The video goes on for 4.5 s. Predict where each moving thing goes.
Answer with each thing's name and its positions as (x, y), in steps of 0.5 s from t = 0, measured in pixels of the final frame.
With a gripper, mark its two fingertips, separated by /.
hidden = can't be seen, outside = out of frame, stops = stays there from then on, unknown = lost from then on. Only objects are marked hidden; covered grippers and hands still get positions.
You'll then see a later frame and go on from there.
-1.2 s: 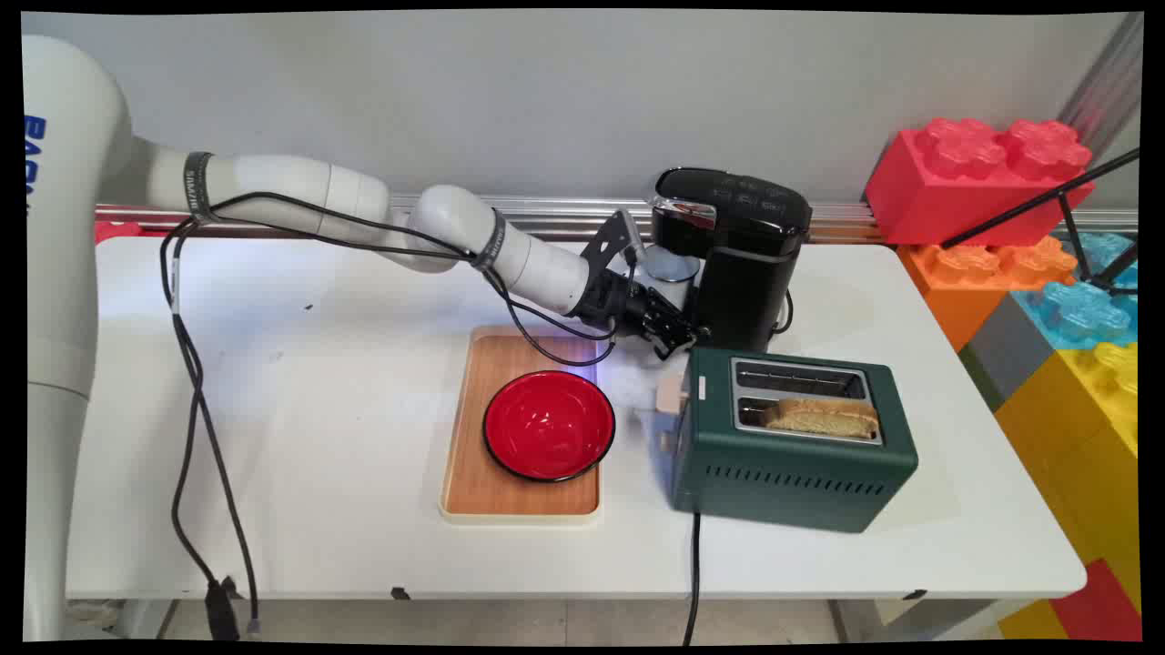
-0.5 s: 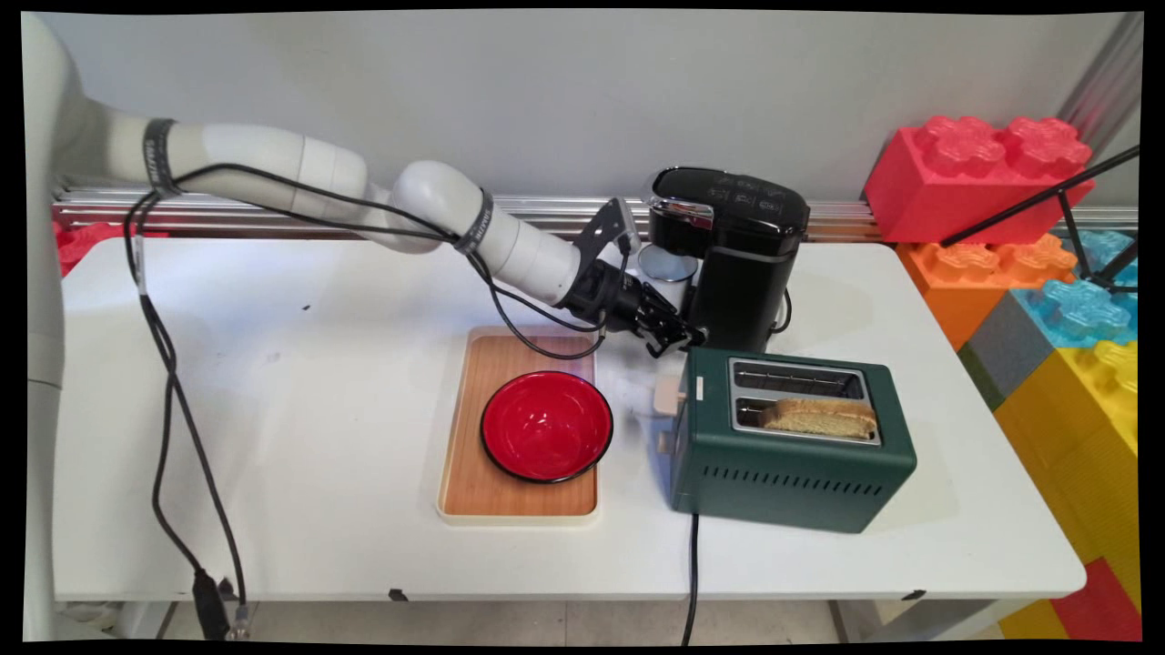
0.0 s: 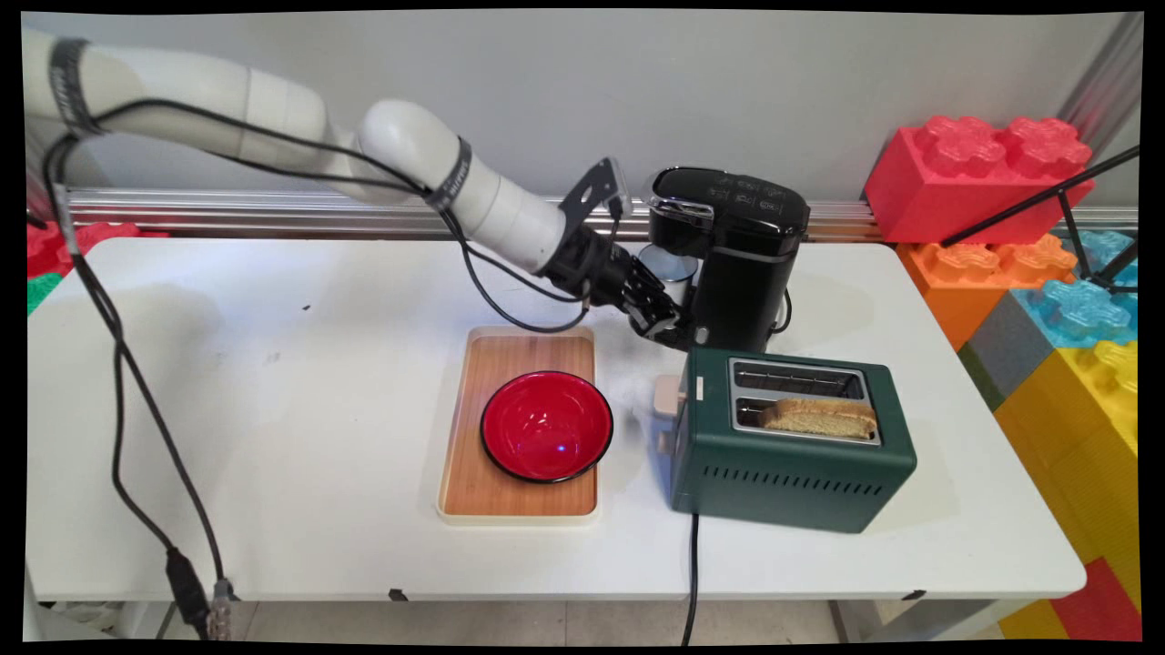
black robot gripper: (673, 320)/(679, 313) (656, 307)/(662, 300) (640, 304)/(646, 296) (629, 320)/(635, 311) (635, 343)/(642, 334) (647, 363)/(653, 353) (657, 378)/(664, 369) (668, 388)/(675, 379) (670, 395)/(678, 386) (668, 402)/(675, 393)

